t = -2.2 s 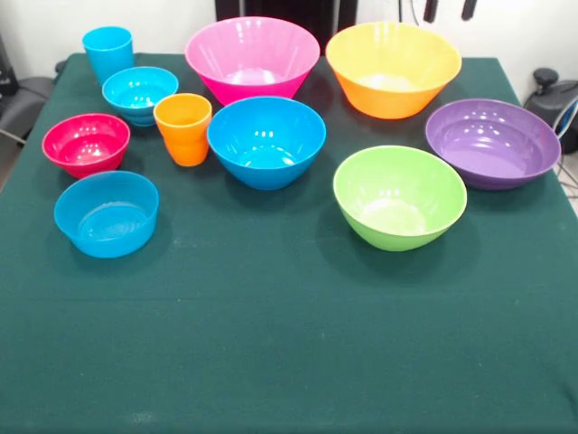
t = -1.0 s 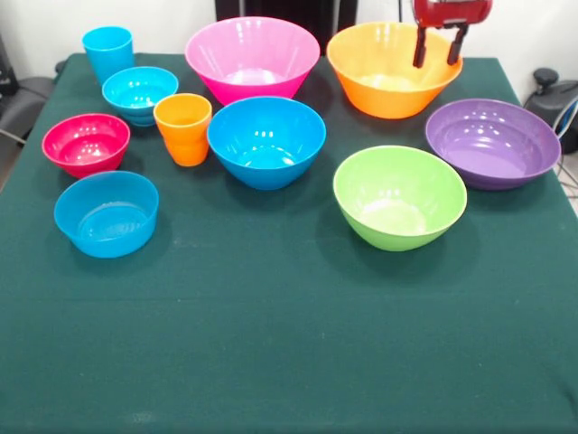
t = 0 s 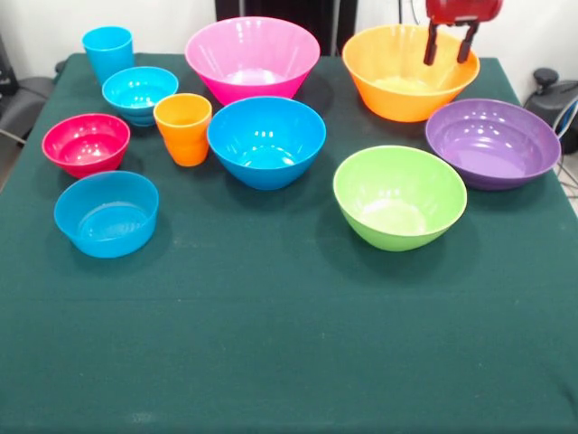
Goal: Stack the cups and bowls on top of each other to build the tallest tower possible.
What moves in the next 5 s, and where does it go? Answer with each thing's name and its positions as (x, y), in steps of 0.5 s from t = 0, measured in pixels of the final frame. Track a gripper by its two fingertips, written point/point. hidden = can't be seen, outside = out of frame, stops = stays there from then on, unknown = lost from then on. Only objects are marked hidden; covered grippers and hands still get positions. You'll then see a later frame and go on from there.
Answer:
robot gripper: (428, 64)/(461, 61) (438, 59)/(472, 56) (449, 60)/(485, 58) (467, 61)/(501, 59) (457, 67)/(491, 64) (447, 71)/(480, 70) (438, 76)/(471, 74) (433, 78)/(467, 75) (436, 77)/(468, 75) (440, 75)/(473, 73) (451, 69)/(483, 67)

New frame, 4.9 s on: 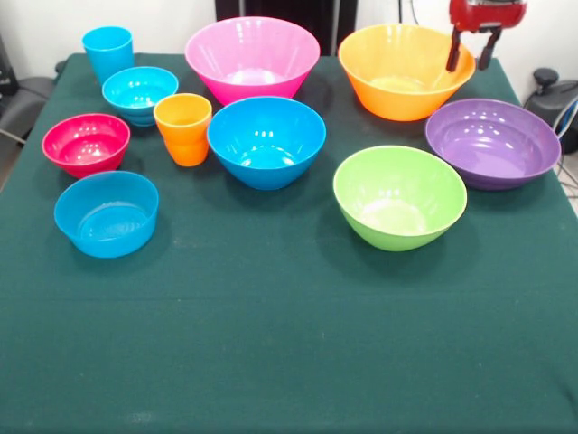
robot gripper: (450, 71)/(482, 69) (456, 61)/(488, 60) (462, 60)/(476, 60) (463, 60)/(473, 61) (462, 60)/(472, 61) (462, 60)/(472, 61) (462, 60)/(472, 61) (450, 61)/(483, 61) (449, 61)/(481, 61) (448, 61)/(481, 61) (445, 63)/(477, 63)

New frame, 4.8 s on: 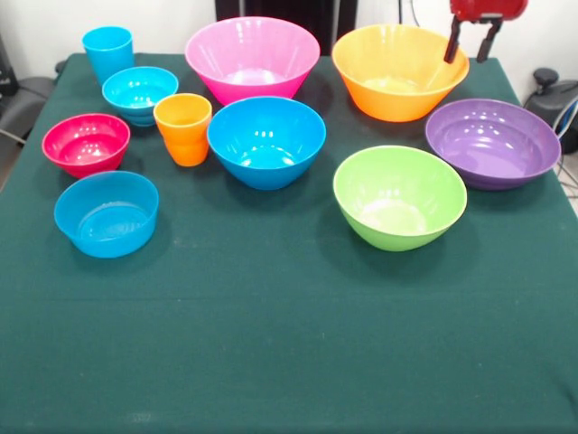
large orange bowl: (401, 71) (401, 71) (401, 71) (395, 71) (393, 70) (403, 67) (427, 75) (438, 69) (429, 48) (429, 49) (459, 87)
shallow purple bowl: (493, 144) (493, 144) (493, 144) (493, 144) (493, 144) (493, 144) (512, 160) (517, 164) stops
robot gripper: (448, 61)/(480, 61) (441, 64)/(473, 64) (440, 64)/(469, 64) (447, 63)/(461, 63) (448, 59)/(460, 59) (460, 47)/(472, 47) (487, 45)/(499, 45) (502, 29)/(516, 29) (498, 10)/(514, 10) (508, 3)/(525, 4) (540, 30)/(559, 34)

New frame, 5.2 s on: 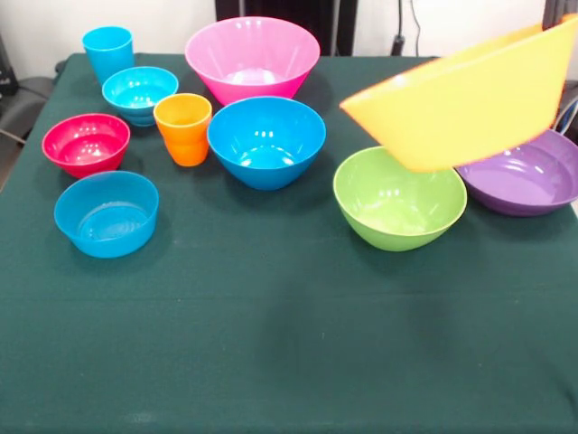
large orange bowl: (469, 100) (459, 157) (398, 192) (349, 226) (311, 259) (369, 299) (395, 309) (397, 313) (400, 317) (420, 321) (449, 314)
robot gripper: (548, 45)/(568, 49) (538, 94)/(557, 101) (481, 124)/(501, 131) (427, 152)/(450, 156) (379, 174)/(402, 177) (415, 212)/(436, 216) (442, 229)/(464, 226) (452, 238)/(473, 233) (459, 248)/(480, 240) (477, 252)/(498, 241) (491, 242)/(512, 235)

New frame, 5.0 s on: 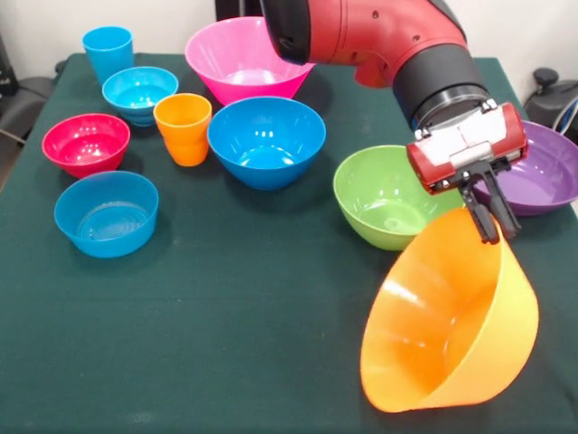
large orange bowl: (449, 314) (461, 297) (453, 299) (452, 316) (452, 320) (453, 325) (452, 327) (452, 329) (450, 329) stops
robot gripper: (491, 242)/(512, 235) (495, 227)/(516, 219) (487, 233)/(508, 225) (487, 261)/(507, 250) (488, 272)/(508, 261) (491, 283)/(511, 272) (490, 288)/(509, 278) (486, 294)/(507, 284) (482, 295)/(502, 285) (481, 298)/(500, 288) (475, 300)/(493, 290)

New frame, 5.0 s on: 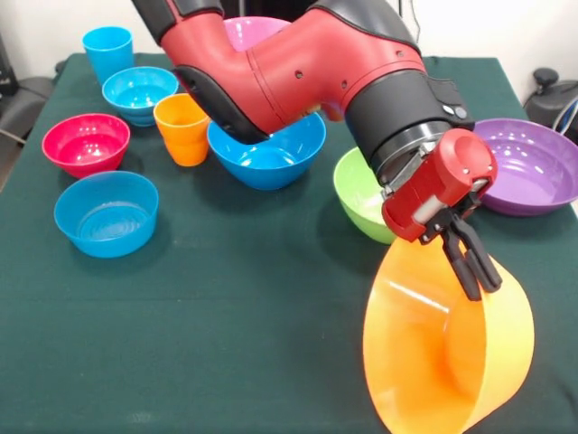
large orange bowl: (446, 331) (434, 331) (400, 326) (325, 316) (315, 299) (341, 290) (351, 291) (366, 297) (380, 305) (391, 312) (392, 315)
robot gripper: (475, 300)/(493, 290) (427, 301)/(444, 294) (344, 293)/(356, 297) (234, 296)/(240, 300) (217, 297)/(222, 300) (245, 298)/(249, 300) (255, 301)/(261, 299) (267, 305)/(277, 295) (279, 306)/(295, 292) (288, 305)/(310, 291) (286, 307)/(313, 288)

